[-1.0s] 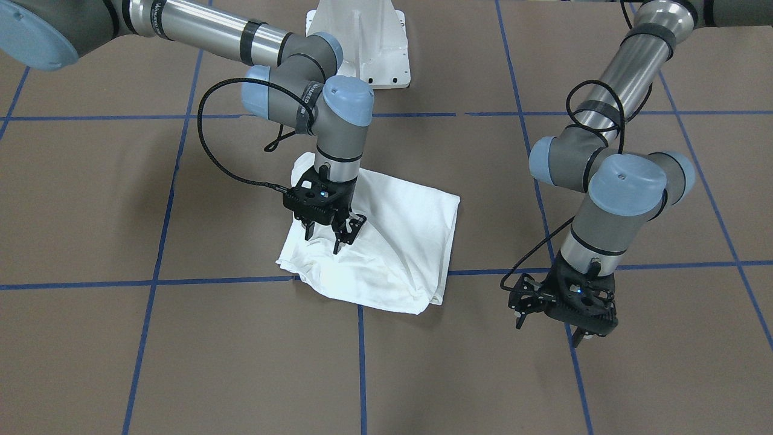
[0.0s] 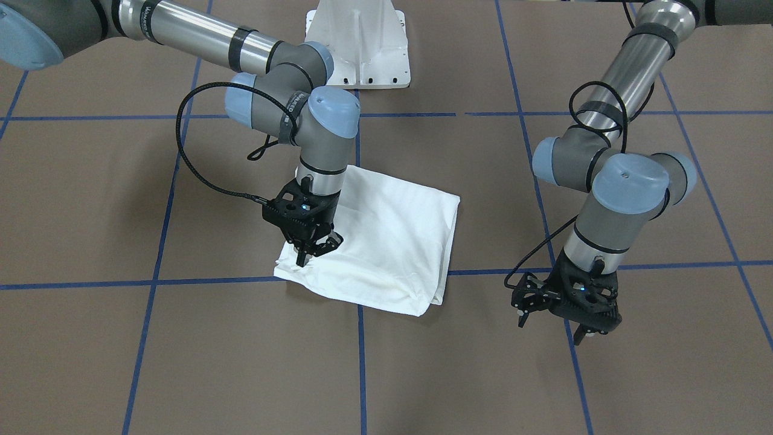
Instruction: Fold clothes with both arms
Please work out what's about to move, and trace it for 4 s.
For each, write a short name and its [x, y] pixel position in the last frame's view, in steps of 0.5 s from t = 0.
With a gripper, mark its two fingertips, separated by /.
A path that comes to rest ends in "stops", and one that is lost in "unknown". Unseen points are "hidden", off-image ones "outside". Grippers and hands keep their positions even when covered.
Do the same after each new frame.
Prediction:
robot's left gripper: [574, 341]/[523, 324] [574, 340]/[524, 324] [575, 337]/[525, 320] [621, 306]/[570, 286] outside/[730, 246] outside outside outside outside
robot's right gripper: [303, 264]/[302, 264] [279, 278]/[279, 278] [294, 284]/[267, 273] [217, 282]/[161, 276] [24, 248]/outside outside outside outside outside

